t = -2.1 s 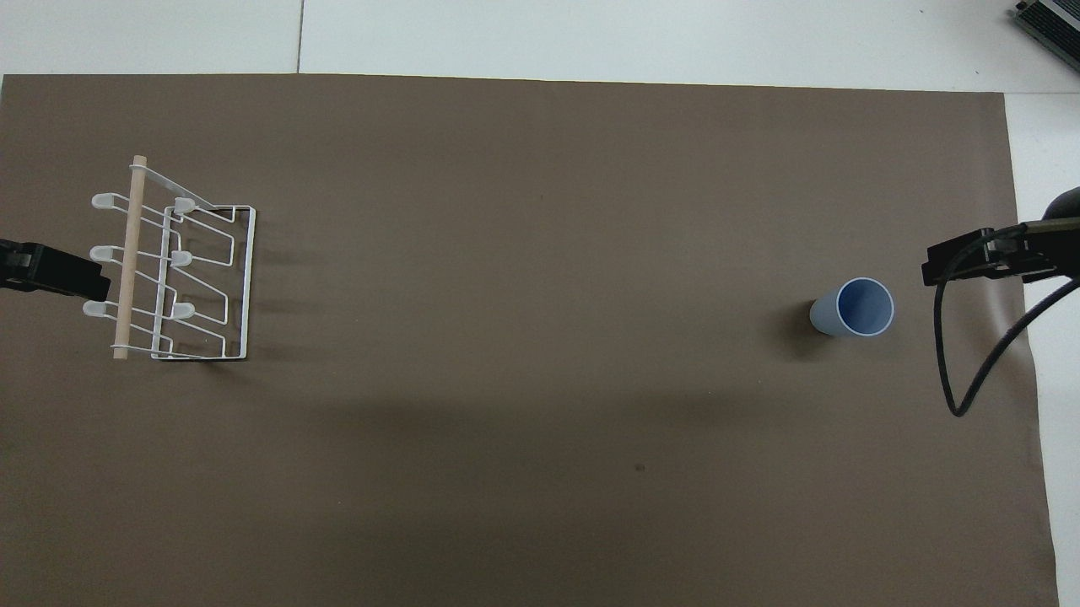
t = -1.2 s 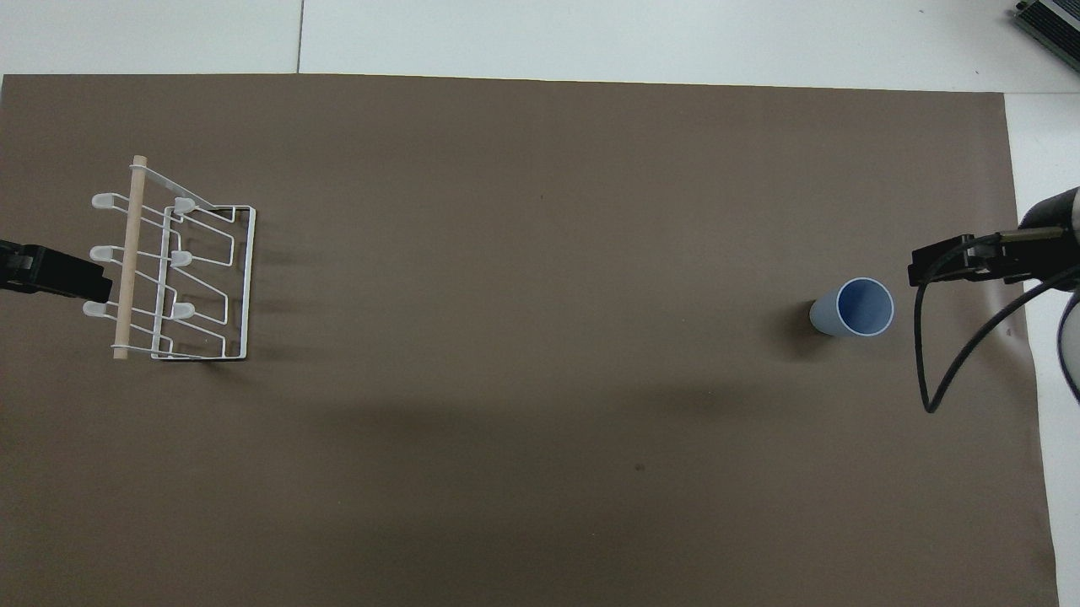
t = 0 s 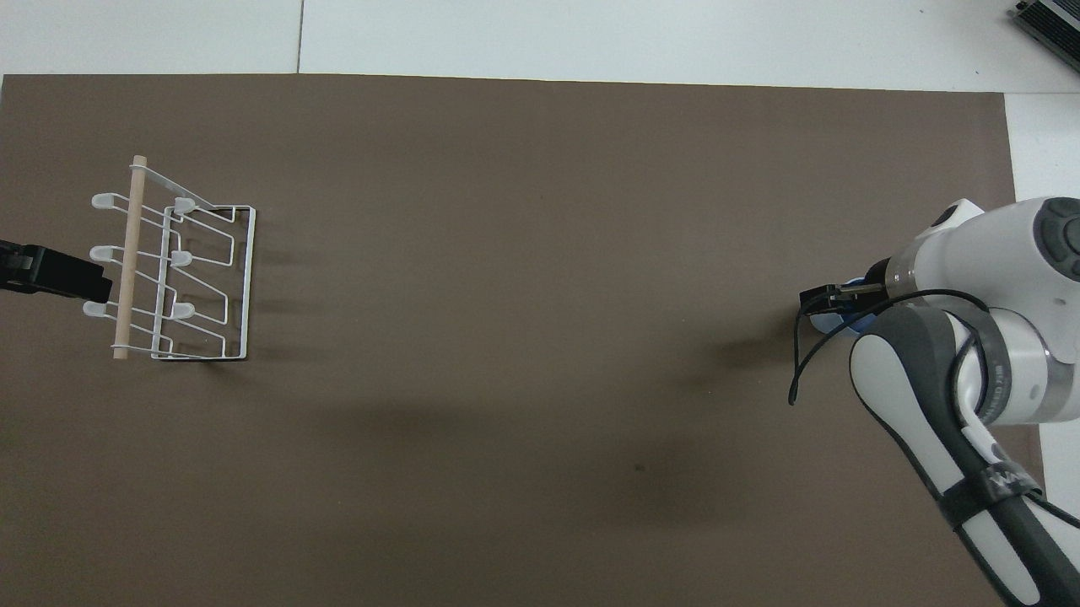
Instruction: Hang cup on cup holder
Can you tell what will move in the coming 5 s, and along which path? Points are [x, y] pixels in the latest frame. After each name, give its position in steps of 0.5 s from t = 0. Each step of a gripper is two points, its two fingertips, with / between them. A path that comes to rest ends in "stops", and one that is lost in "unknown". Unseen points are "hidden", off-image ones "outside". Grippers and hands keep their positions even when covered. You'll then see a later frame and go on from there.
blue cup: [852, 309] [852, 309] [852, 309] [852, 309] [872, 296] [913, 272] [899, 256] [709, 261] [482, 321] [319, 380] [234, 414]
robot's left gripper: [99, 289]/[1, 277] [98, 289]/[0, 277] [96, 289]/outside [96, 289]/outside [96, 289]/outside [98, 289]/[0, 277] [81, 287]/outside [105, 287]/[12, 269] [158, 305]/[93, 251] [142, 327]/[130, 235] [179, 374]/[205, 276]
robot's right gripper: [865, 304]/[801, 309] [861, 314]/[798, 318] [848, 315]/[804, 317] [832, 315]/[829, 315] [844, 303]/[840, 303] [917, 263]/[913, 263] [894, 261]/[889, 262] [624, 271]/[620, 272] [342, 359]/[337, 358] [250, 388]/[245, 385] [212, 398]/[207, 395]

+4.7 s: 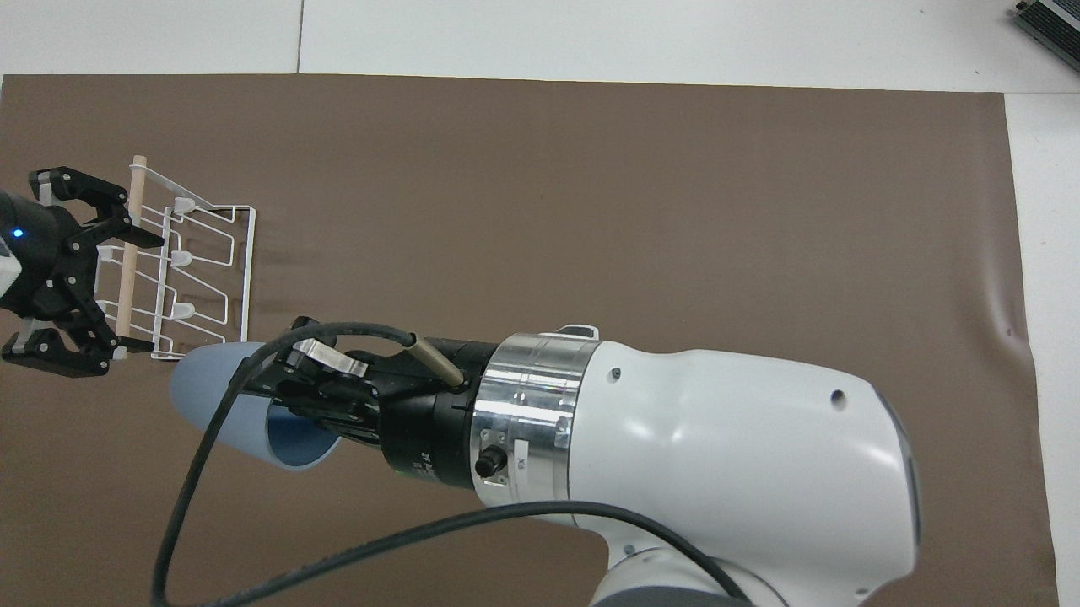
blue cup: [255, 405] [216, 423] [216, 422] [211, 426] [220, 416] [224, 418] [222, 424] [222, 426] [224, 428] [223, 428] [204, 408]
robot's left gripper: [146, 344]/[157, 248] [204, 405]/[238, 306] [177, 460]/[222, 355] [134, 499]/[181, 379] [150, 475]/[189, 356] [165, 466]/[200, 344] [196, 485]/[229, 363] [218, 485]/[245, 366] [226, 470]/[247, 371] [223, 474]/[243, 375] [199, 459]/[214, 363]
robot's right gripper: [240, 381]/[235, 378] [205, 398]/[200, 394] [207, 395]/[202, 392] [200, 399]/[195, 395] [210, 387]/[205, 383] [214, 392]/[209, 388] [208, 399]/[204, 396] [208, 401]/[203, 397] [207, 402]/[202, 399] [255, 398]/[203, 349] [298, 387]/[223, 313]

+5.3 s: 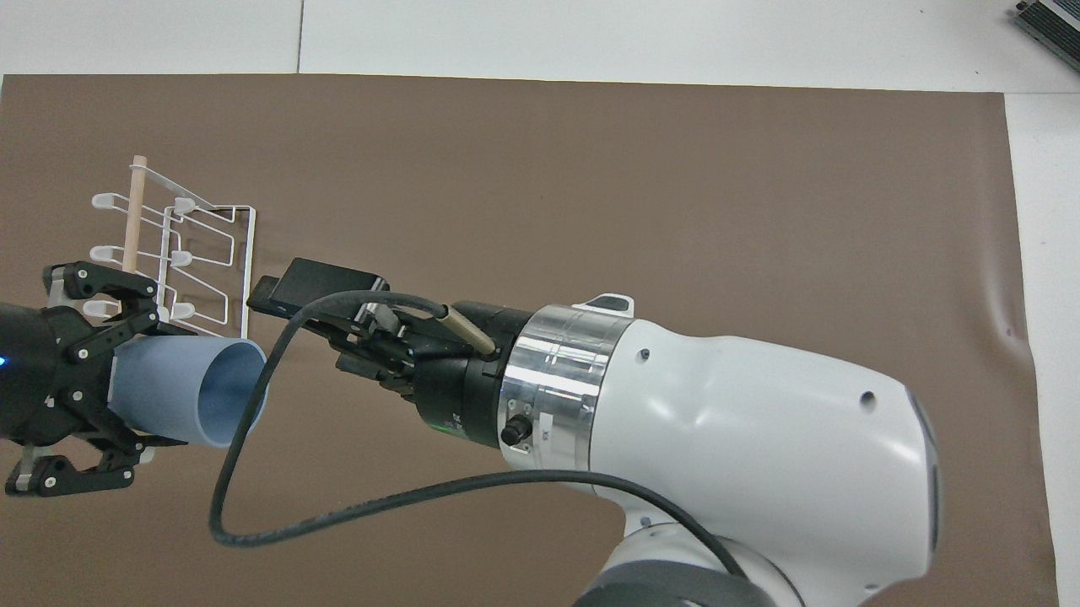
blue cup: [187, 390] [156, 325] [135, 268] hidden [118, 219] [128, 208] hidden hidden [135, 184] [138, 191] hidden
robot's left gripper: [177, 431]/[186, 338] [125, 394]/[118, 307] [101, 301]/[96, 219] [113, 278]/[112, 207] [133, 255]/[133, 188] [137, 245]/[136, 180] [116, 211]/[120, 146] [123, 203]/[125, 140] [132, 220]/[133, 160] stops
robot's right gripper: [344, 349]/[262, 294] [531, 281]/[449, 284] [703, 300]/[631, 312] [823, 317]/[747, 323] [893, 322]/[819, 331] [920, 321]/[839, 327] stops

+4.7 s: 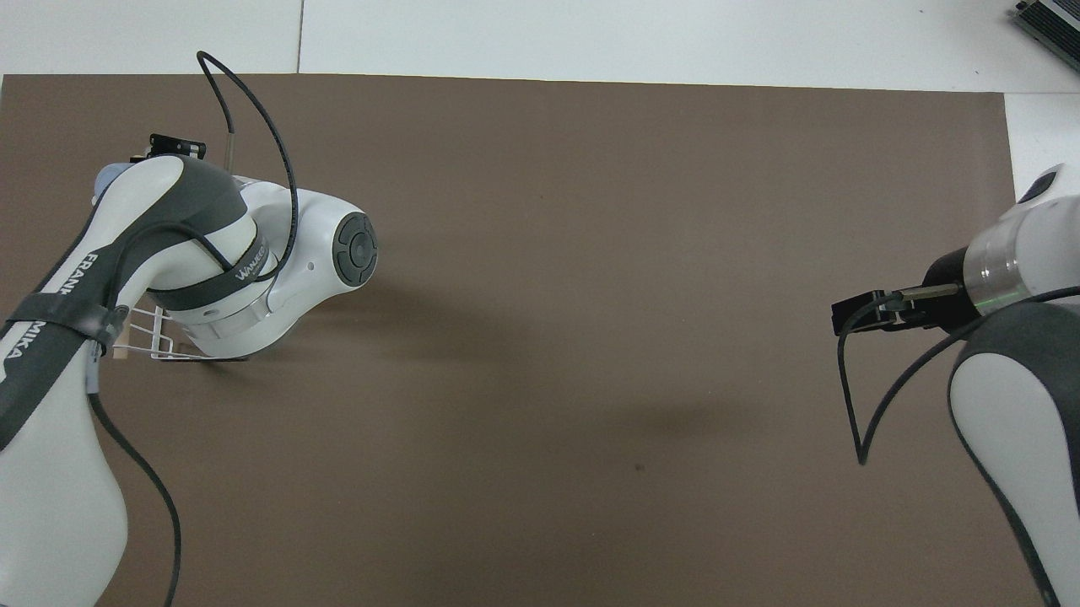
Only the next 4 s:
blue cup: [138, 192] hidden hidden hidden [218, 221] stops
robot's left gripper: [133, 221]/[134, 161] [136, 227]/[136, 154] [147, 254]/[130, 179] [182, 289]/[123, 224] [192, 338]/[104, 298] [166, 332]/[75, 302] [143, 315]/[49, 291] [138, 307]/[44, 285] [117, 303]/[22, 283]

